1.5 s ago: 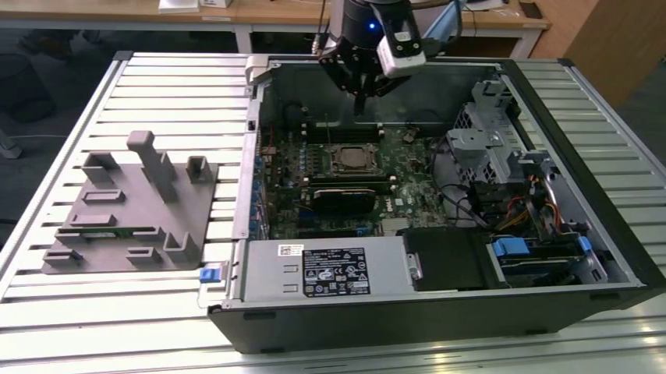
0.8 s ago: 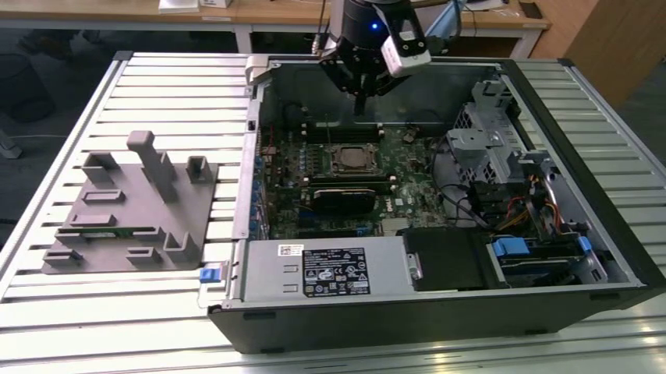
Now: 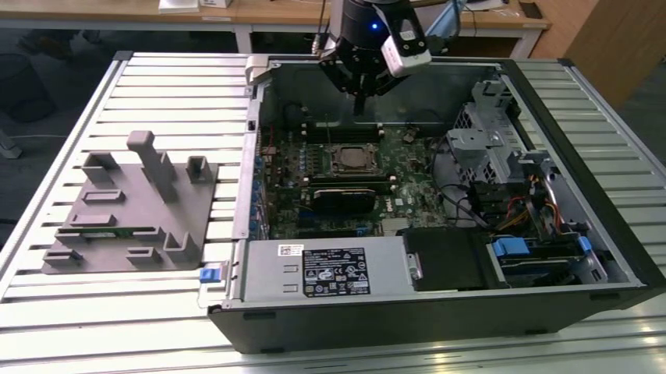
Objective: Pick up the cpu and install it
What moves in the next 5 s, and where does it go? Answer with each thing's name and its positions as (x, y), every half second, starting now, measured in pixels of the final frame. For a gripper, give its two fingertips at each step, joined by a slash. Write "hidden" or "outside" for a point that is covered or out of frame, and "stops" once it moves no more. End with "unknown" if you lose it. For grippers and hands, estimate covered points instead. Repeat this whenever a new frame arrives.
gripper: (357, 120)/(357, 119) (353, 120)/(353, 120) (350, 120)/(350, 120) (349, 120)/(349, 120) (340, 121)/(340, 121) (335, 123)/(335, 123) (330, 126)/(330, 126) (328, 129)/(328, 129) (326, 130)/(325, 130) stops

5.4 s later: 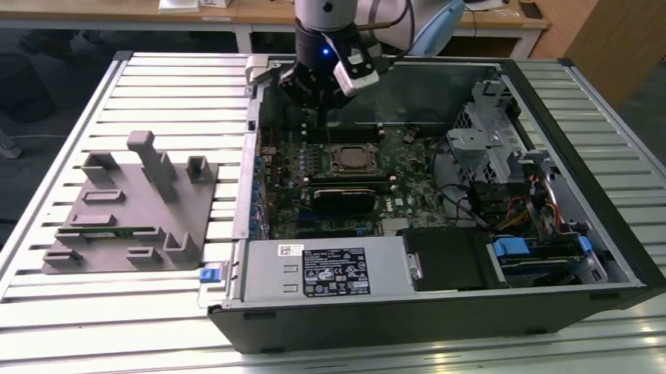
metal CPU socket lever: (328, 130) (328, 130) (328, 130) (328, 130) (331, 131) (341, 135) (347, 136) stops
gripper: (321, 130)/(321, 130) (321, 131)/(320, 131) (321, 131)/(320, 131) (320, 128)/(320, 128) (322, 126)/(322, 126) (333, 126)/(332, 126) (344, 126)/(343, 126) stops

